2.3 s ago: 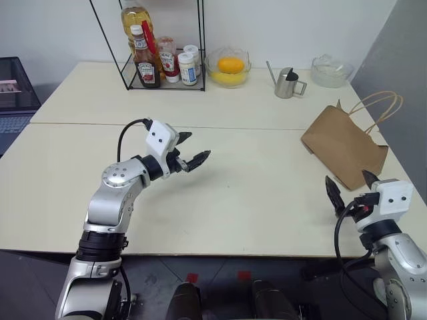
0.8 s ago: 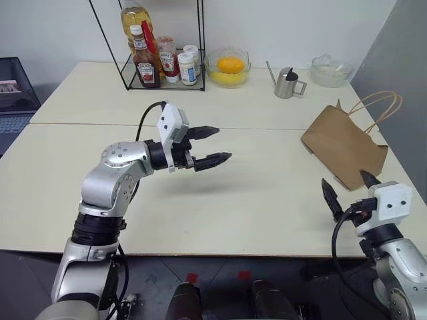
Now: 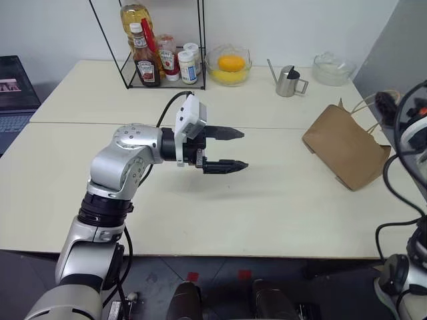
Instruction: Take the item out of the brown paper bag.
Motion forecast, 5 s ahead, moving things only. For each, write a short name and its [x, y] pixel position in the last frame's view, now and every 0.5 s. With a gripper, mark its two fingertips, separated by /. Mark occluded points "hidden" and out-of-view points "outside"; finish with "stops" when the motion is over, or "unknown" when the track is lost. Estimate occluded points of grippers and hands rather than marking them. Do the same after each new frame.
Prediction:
brown paper bag: [347, 145] [347, 144] [348, 143] [349, 143] [331, 133] [314, 123] [269, 120] [243, 121] [233, 124] [223, 128] [216, 130]
left gripper: [245, 135]/[249, 165] [243, 137]/[248, 166] [244, 137]/[248, 167] [243, 136]/[247, 166] [224, 147]/[228, 174] [205, 158]/[209, 183] [189, 159]/[197, 183] [172, 153]/[184, 175] [163, 149]/[177, 171] [161, 146]/[175, 169] [160, 143]/[174, 166]
right gripper: [377, 95]/[387, 93] [383, 92]/[390, 87] [377, 103]/[380, 98] [392, 97]/[394, 92] [362, 77]/[365, 73] [333, 58]/[335, 54] [276, 51]/[278, 47] [231, 55]/[234, 52] [215, 61]/[217, 58] [207, 65]/[210, 62] [203, 66]/[206, 62]

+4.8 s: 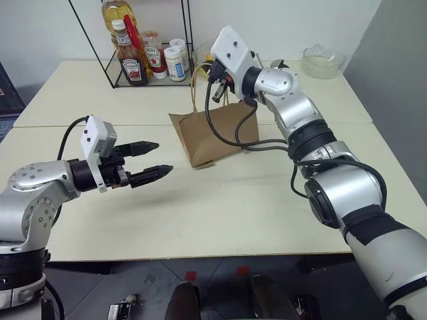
brown paper bag: [216, 131] [217, 127] [217, 121] [215, 126] [218, 129] [220, 129] [222, 133] [223, 134] [225, 133] [230, 133] [230, 138]
left gripper: [159, 145]/[173, 167] [162, 141]/[176, 163] [164, 138]/[178, 161] [165, 139]/[179, 161] [165, 139]/[178, 161] [169, 137]/[181, 160] [172, 137]/[184, 161] [175, 132]/[186, 153] [178, 105]/[187, 118] [191, 88]/[192, 91] [205, 116]/[206, 119]
right gripper: [202, 67]/[205, 64] [204, 62]/[207, 58] [202, 54]/[204, 51] [200, 60]/[203, 56] [202, 64]/[205, 60] [206, 69]/[212, 62] [210, 85]/[223, 67] [224, 107]/[243, 81] [259, 140]/[276, 113] [259, 170]/[278, 143] [272, 176]/[292, 148]

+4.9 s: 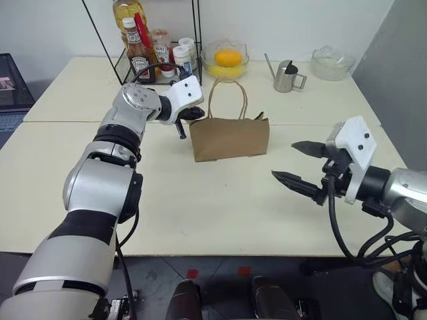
brown paper bag: [230, 137] [230, 144] [236, 164] [238, 169] [238, 169] [238, 169] [238, 169] [239, 169] [239, 164] stops
left gripper: [203, 111]/[205, 114] [212, 137]/[213, 141] [215, 154]/[215, 157] [225, 174]/[215, 190] [232, 191]/[222, 205] [238, 197]/[233, 204] [244, 201]/[242, 204] [246, 190]/[244, 193] [249, 175]/[248, 178] [248, 176]/[247, 179] [243, 165]/[242, 168]
right gripper: [271, 171]/[291, 145] [279, 192]/[295, 164] [282, 202]/[297, 172] [277, 212]/[291, 182] [274, 217]/[288, 187] [274, 220]/[288, 191] [272, 223]/[287, 194] [281, 229]/[292, 197] [264, 233]/[266, 202] [251, 226]/[252, 207] [244, 222]/[243, 216]

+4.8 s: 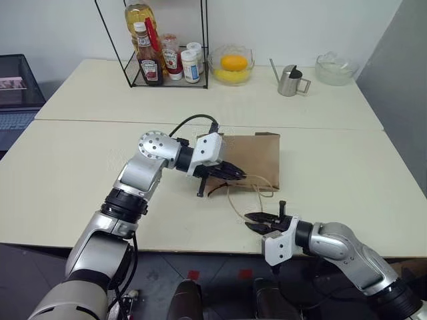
brown paper bag: [240, 165] [241, 161] [242, 159] [243, 156] [247, 156] [248, 162] stops
left gripper: [246, 175]/[245, 178] [239, 150]/[238, 153] [242, 122]/[241, 125] [245, 98]/[244, 101] [250, 97]/[249, 101] [252, 107]/[251, 111] [248, 120]/[248, 123] [252, 121]/[252, 125] [253, 119]/[252, 122] [254, 116]/[253, 120] [255, 115]/[254, 118]
right gripper: [245, 223]/[244, 215] [243, 221]/[242, 218] [243, 221]/[242, 218] [244, 221]/[244, 215] [252, 221]/[254, 200] [262, 215]/[270, 190] [283, 227]/[294, 202] [256, 191]/[267, 163] [241, 185]/[246, 159] [232, 181]/[237, 157] [228, 178]/[232, 155]

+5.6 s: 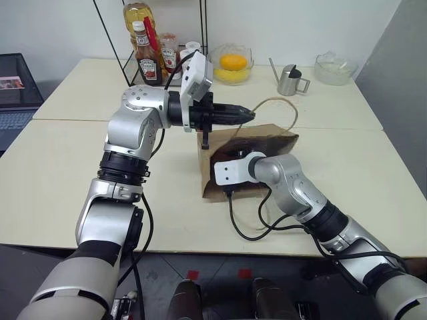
orange soda bottle: [239, 163] [235, 163] [230, 162] [229, 161] hidden hidden [232, 162] [233, 163] [235, 164] [238, 162] [240, 154]
right gripper: [225, 174]/[230, 152] [230, 175]/[233, 154] [236, 176]/[238, 155] [233, 175]/[236, 154] [217, 175]/[220, 151] [213, 172]/[218, 153] [220, 171]/[223, 152] [231, 173]/[234, 153] [239, 175]/[243, 153] [241, 174]/[247, 150] [237, 171]/[244, 140]

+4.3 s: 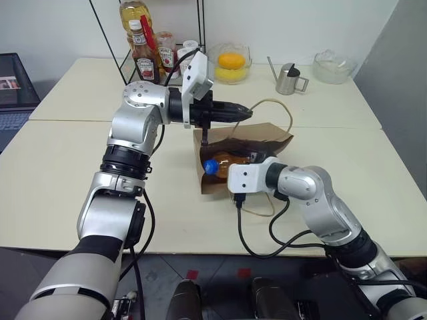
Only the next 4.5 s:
brown paper bag: [242, 157] [240, 156] [240, 155] [241, 153] [241, 152] [241, 151] [240, 151] [238, 141] [237, 132] [234, 126]
orange soda bottle: [238, 165] [239, 157] [254, 141] [296, 145] [327, 163] [335, 172] [331, 171] stops
left gripper: [253, 112]/[252, 115] [253, 113]/[253, 117] [255, 114]/[254, 117] [259, 116]/[258, 119] [262, 116]/[261, 119] [261, 114]/[260, 117] [255, 110]/[254, 113] [236, 87]/[241, 97] [216, 64]/[228, 82] [190, 45]/[207, 66]
right gripper: [243, 175]/[248, 154] [239, 172]/[245, 144] [251, 161]/[262, 124] [288, 163]/[306, 128] [317, 176]/[328, 150] [328, 183]/[330, 160] [322, 177]/[334, 144] [308, 170]/[324, 137] [294, 163]/[314, 129] [293, 155]/[319, 123]

